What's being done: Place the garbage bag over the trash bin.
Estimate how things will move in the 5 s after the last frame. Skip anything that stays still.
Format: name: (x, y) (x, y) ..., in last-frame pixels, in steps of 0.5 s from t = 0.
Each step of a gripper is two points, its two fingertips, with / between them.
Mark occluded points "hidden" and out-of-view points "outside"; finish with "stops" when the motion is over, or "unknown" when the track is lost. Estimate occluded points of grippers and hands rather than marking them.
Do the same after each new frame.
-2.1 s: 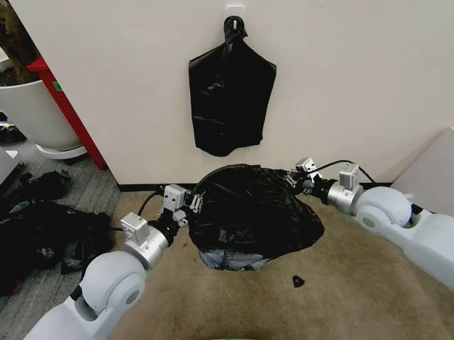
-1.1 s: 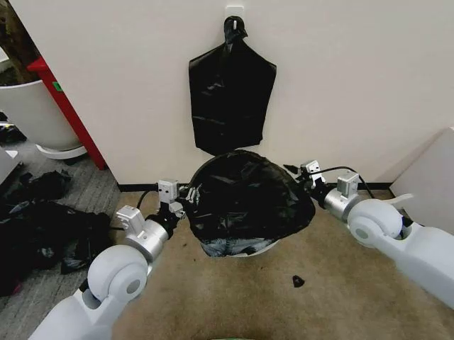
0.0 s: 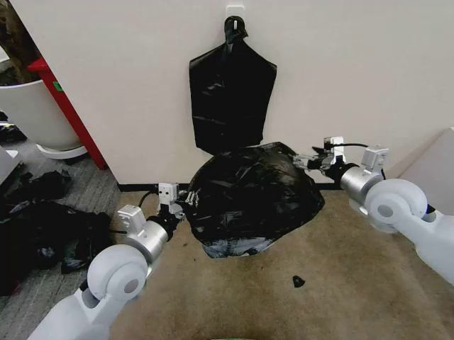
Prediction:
black garbage bag: (250, 195) (248, 197) (234, 193) (231, 192) (234, 192) (235, 192) (232, 191) (227, 194) (225, 193) (219, 188) (212, 181)
round trash bin: (240, 204) (238, 204) (228, 200) (225, 198) (227, 198) (228, 198) (226, 198) (223, 200) (220, 197) (214, 193) (206, 187)
robot's left gripper: (200, 181)/(201, 181) (199, 180)/(199, 180) (186, 182)/(187, 182) (187, 176)/(187, 176) (192, 171)/(192, 171) (193, 168)/(193, 168) (191, 169)/(191, 169) (183, 169)/(184, 169) (182, 169)/(182, 169) (174, 170)/(175, 170) (164, 169)/(164, 169)
robot's right gripper: (309, 148)/(286, 150) (300, 160)/(283, 157) (292, 140)/(273, 138) (244, 172)/(218, 189) (243, 203)/(222, 221) (236, 212)/(227, 219) (228, 216)/(228, 216) (214, 236)/(214, 236) (216, 240)/(216, 241) (223, 217)/(209, 230) (231, 236)/(207, 234)

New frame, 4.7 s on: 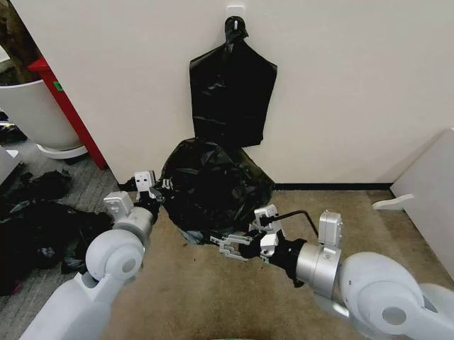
black garbage bag: (215, 186) (209, 178) (210, 178) (212, 178) (212, 179) (213, 182) (213, 182) (211, 181) (207, 182) (206, 188) (208, 198)
round trash bin: (210, 192) (203, 184) (203, 185) (205, 185) (204, 187) (206, 188) (207, 187) (208, 183) (206, 186) (206, 194) (208, 203)
robot's left gripper: (169, 171)/(170, 171) (164, 169)/(164, 169) (164, 170)/(165, 169) (166, 169)/(166, 169) (166, 172)/(166, 172) (169, 175)/(169, 175) (167, 176)/(168, 176) (169, 178)/(170, 177) (165, 177)/(165, 177) (165, 182)/(166, 182) (173, 199)/(173, 199)
robot's right gripper: (225, 222)/(205, 231) (230, 242)/(207, 237) (226, 230)/(206, 226) (225, 229)/(209, 226) (224, 225)/(219, 224) (227, 226)/(227, 226) (241, 234)/(241, 234) (255, 234)/(255, 234) (247, 242)/(243, 242) (257, 225)/(238, 231) (281, 177)/(251, 186)

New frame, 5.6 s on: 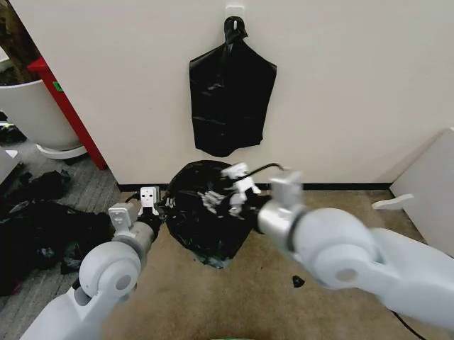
black garbage bag: (211, 209) (212, 209) (214, 210) (219, 210) (225, 210) (233, 210) (230, 205) (231, 206) (232, 207) (235, 210) (232, 204)
round trash bin: (211, 214) (212, 213) (214, 212) (219, 211) (224, 211) (231, 210) (229, 206) (230, 207) (231, 209) (234, 211) (230, 205)
robot's left gripper: (173, 192)/(174, 192) (173, 191)/(174, 191) (175, 189)/(175, 189) (179, 187)/(180, 187) (184, 186)/(184, 186) (187, 185)/(188, 185) (185, 180)/(185, 180) (189, 185)/(190, 185) (187, 182)/(188, 182) (193, 186)/(193, 186) (189, 182)/(189, 182)
robot's right gripper: (207, 182)/(194, 188) (204, 193)/(204, 193) (213, 193)/(213, 193) (214, 192)/(213, 192) (218, 195)/(218, 195) (221, 196)/(221, 197) (218, 200)/(218, 201) (222, 195)/(222, 195) (223, 197)/(223, 197) (210, 194)/(209, 194) (216, 193)/(216, 193)

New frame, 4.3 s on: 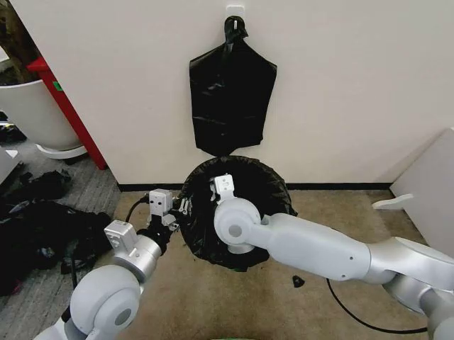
black garbage bag: (236, 212) (233, 207) (230, 202) (228, 199) (230, 201) (228, 204) (220, 214) (216, 221) (219, 227) (224, 230) (229, 232)
round trash bin: (235, 213) (232, 207) (228, 202) (227, 200) (229, 202) (226, 205) (219, 217) (216, 226) (219, 232) (223, 236) (228, 239)
robot's left gripper: (192, 186)/(193, 186) (190, 184)/(191, 184) (186, 180)/(186, 180) (184, 177)/(185, 177) (186, 179)/(186, 179) (184, 184)/(185, 184) (180, 198)/(180, 198) (178, 209)/(179, 209) (181, 216)/(181, 216) (184, 215)/(185, 215) (193, 224)/(193, 224)
robot's right gripper: (212, 196)/(212, 196) (216, 192)/(216, 192) (209, 195)/(209, 195) (200, 199)/(200, 199) (212, 195)/(212, 195) (208, 195)/(207, 195) (201, 198)/(201, 198) (208, 170)/(204, 171) (267, 158)/(245, 164) (292, 165)/(260, 170) (291, 168)/(259, 172)

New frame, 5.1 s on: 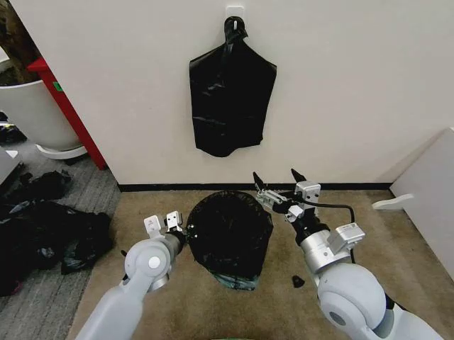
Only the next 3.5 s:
robot's left gripper: (195, 226)/(195, 226) (196, 228)/(198, 228) (189, 230)/(201, 227) (180, 230)/(204, 224) (187, 231)/(210, 226) (177, 224)/(200, 218) (126, 189)/(158, 191) (85, 209)/(125, 211)
robot's right gripper: (290, 169)/(258, 173) (291, 168)/(259, 173) (292, 166)/(260, 171) (291, 166)/(259, 170) (287, 170)/(255, 175) (296, 170)/(264, 173) (317, 181)/(283, 184) (325, 217)/(290, 219)

